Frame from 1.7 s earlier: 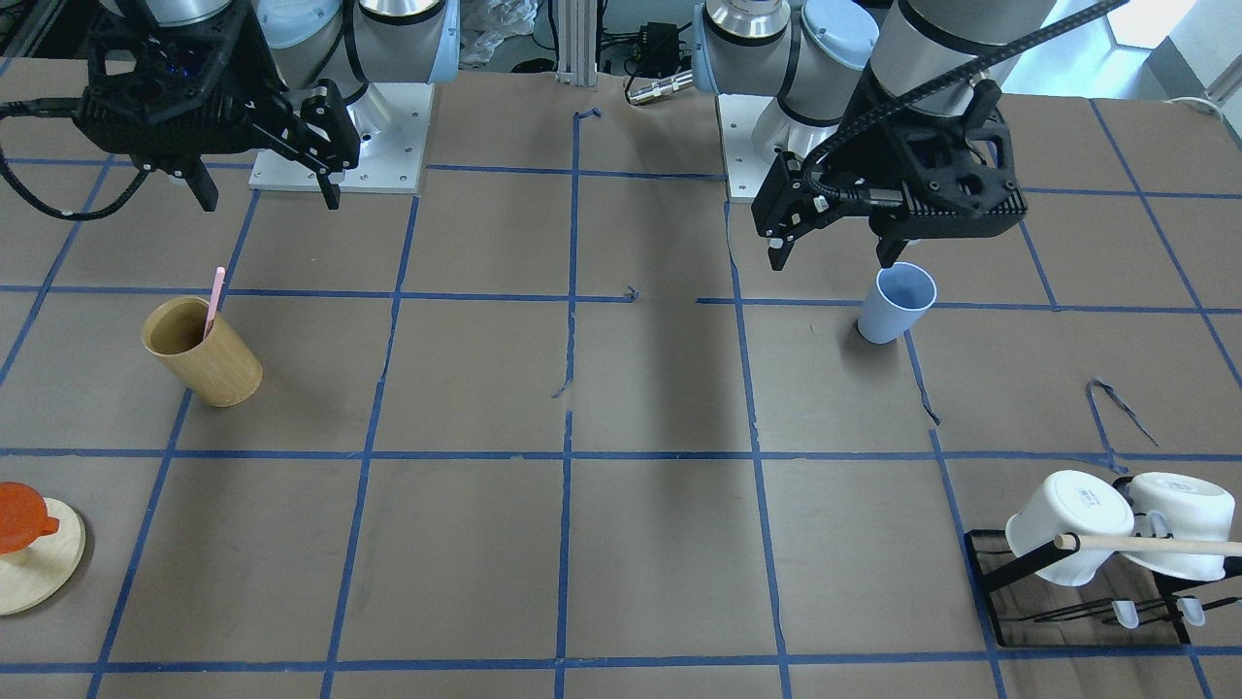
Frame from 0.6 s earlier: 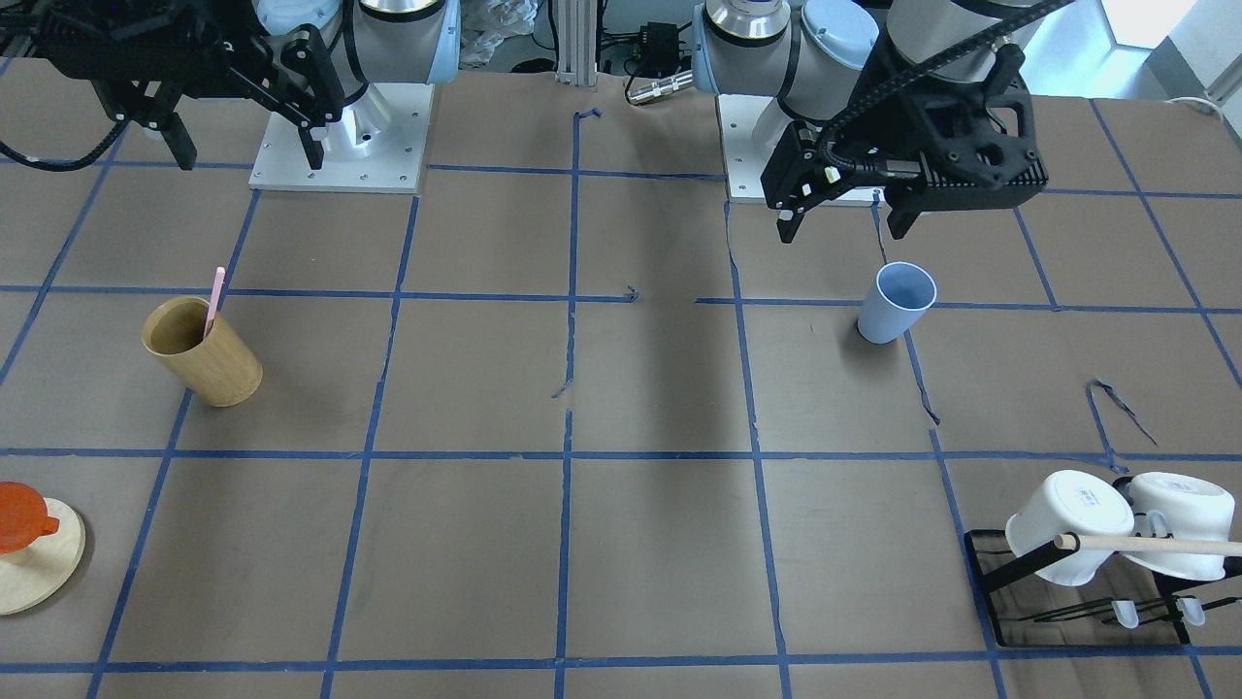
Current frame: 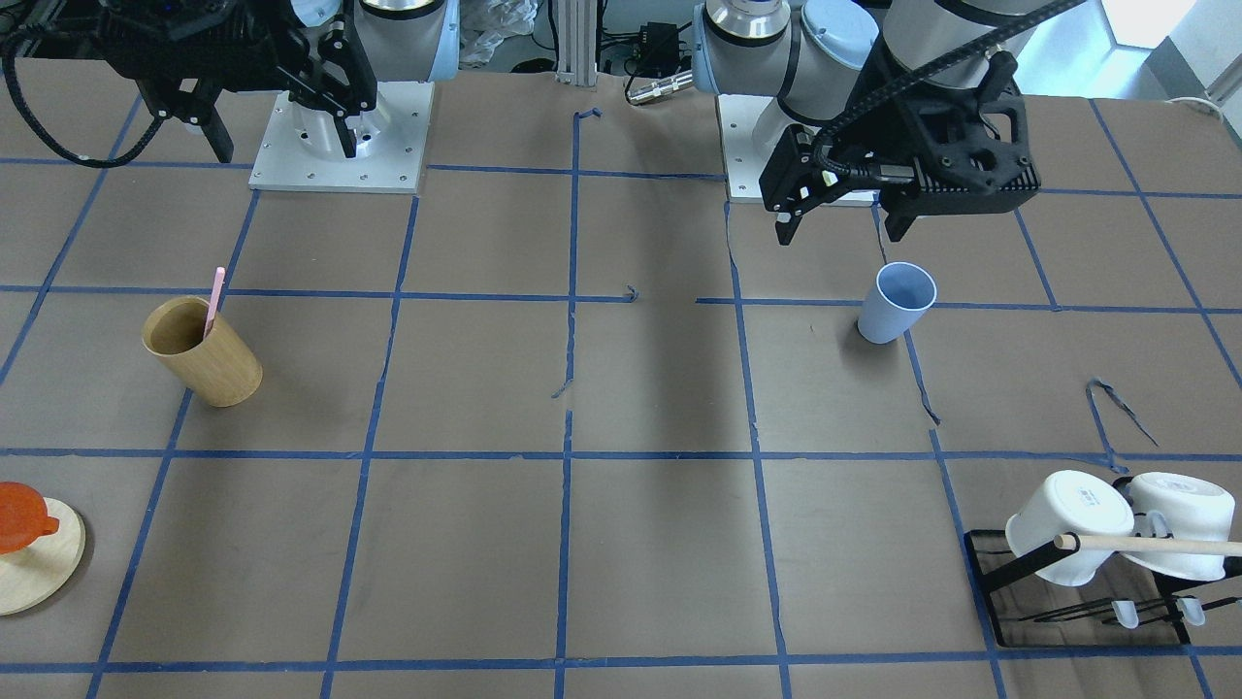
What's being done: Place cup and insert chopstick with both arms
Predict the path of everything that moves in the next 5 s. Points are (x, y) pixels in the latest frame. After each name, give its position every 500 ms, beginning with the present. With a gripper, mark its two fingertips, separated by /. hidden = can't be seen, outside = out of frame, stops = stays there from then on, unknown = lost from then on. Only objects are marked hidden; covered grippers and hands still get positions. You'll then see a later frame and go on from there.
robot's left gripper: (887, 233)/(786, 237) (885, 236)/(785, 240) (878, 239)/(780, 243) (879, 240)/(781, 244) (881, 237)/(784, 241) (881, 236)/(784, 240) (891, 236)/(792, 242) (902, 257)/(811, 257) (916, 293)/(844, 294) (908, 297)/(846, 294) (892, 295)/(859, 296)
robot's right gripper: (345, 154)/(230, 158) (335, 153)/(217, 156) (330, 162)/(213, 165) (291, 195)/(179, 188) (308, 227)/(198, 221) (311, 226)/(201, 223) (313, 229)/(203, 226) (306, 251)/(199, 246) (258, 276)/(161, 263) (251, 269)/(159, 261) (249, 264)/(156, 273)

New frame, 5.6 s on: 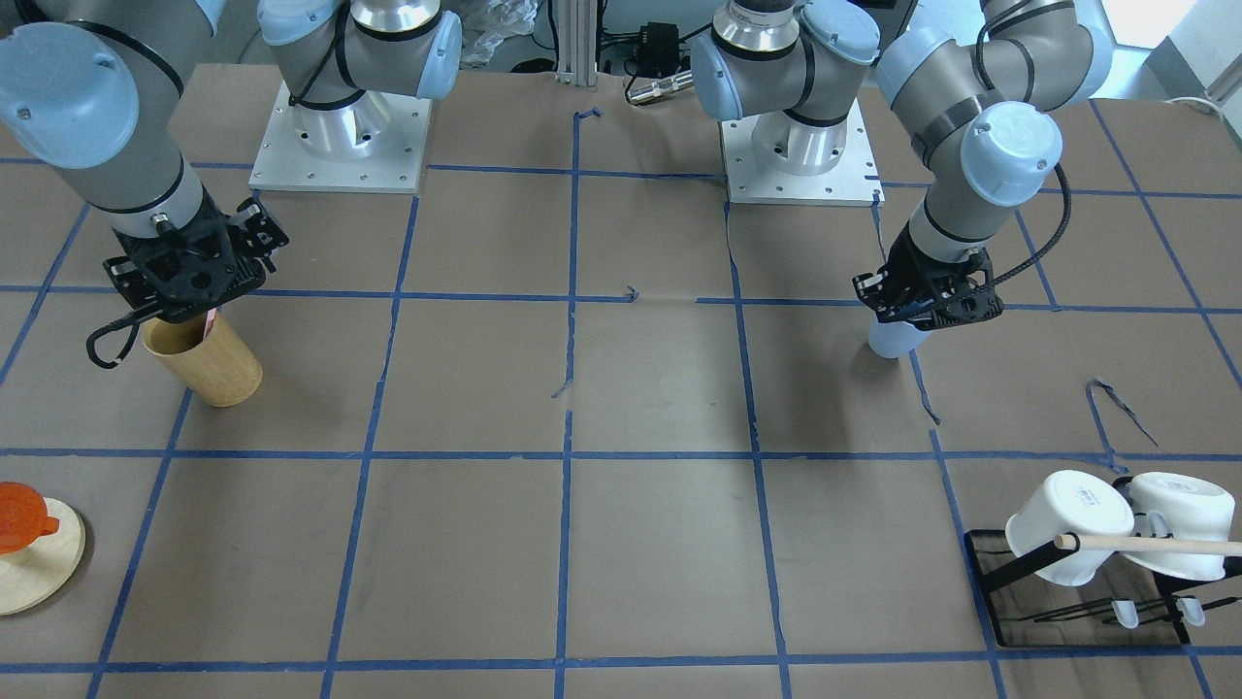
light blue cup: (902, 320) (804, 365) (712, 386) (621, 404) (579, 413) (573, 415) stops
pink chopstick: (212, 318) (212, 318) (212, 318) (212, 318) (209, 319) (203, 321) (198, 322) (164, 307) (175, 266) (285, 252) (431, 250)
robot's left gripper: (882, 314)/(878, 315) (796, 353)/(793, 354) (637, 368)/(633, 368) (563, 400)/(559, 401) (551, 414)/(546, 415) (575, 399)/(511, 409) (688, 330)/(603, 341) (815, 239)/(725, 242) (854, 214)/(762, 213) (845, 241)/(753, 228) (843, 243)/(751, 230)
robot's right gripper: (265, 271)/(184, 307) (248, 272)/(178, 324) (238, 278)/(190, 329) (229, 289)/(205, 316) (221, 292)/(210, 305) (215, 295)/(210, 301) (197, 297)/(192, 303) (164, 279)/(158, 285) (151, 227)/(142, 233) (269, 200)/(260, 207) (474, 225)/(465, 231)

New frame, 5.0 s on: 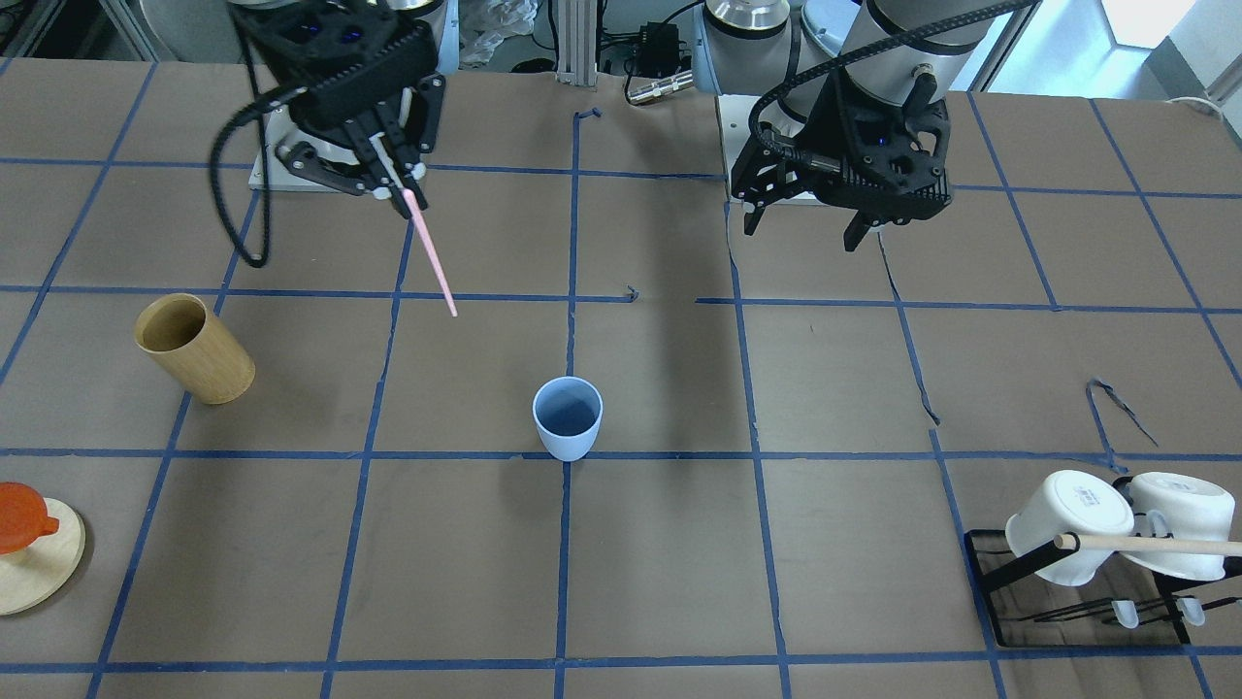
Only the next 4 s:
pink chopstick: (431, 250) (533, 318) (551, 348) (555, 369) (557, 382) (535, 397) (526, 404) stops
robot's right gripper: (474, 225)/(465, 231) (541, 288)/(532, 293) (547, 313)/(539, 317) (550, 337)/(542, 342) (553, 353)/(545, 358) (578, 352)/(523, 383) (558, 307)/(465, 352) (383, 207)/(269, 233) (284, 189)/(164, 202)

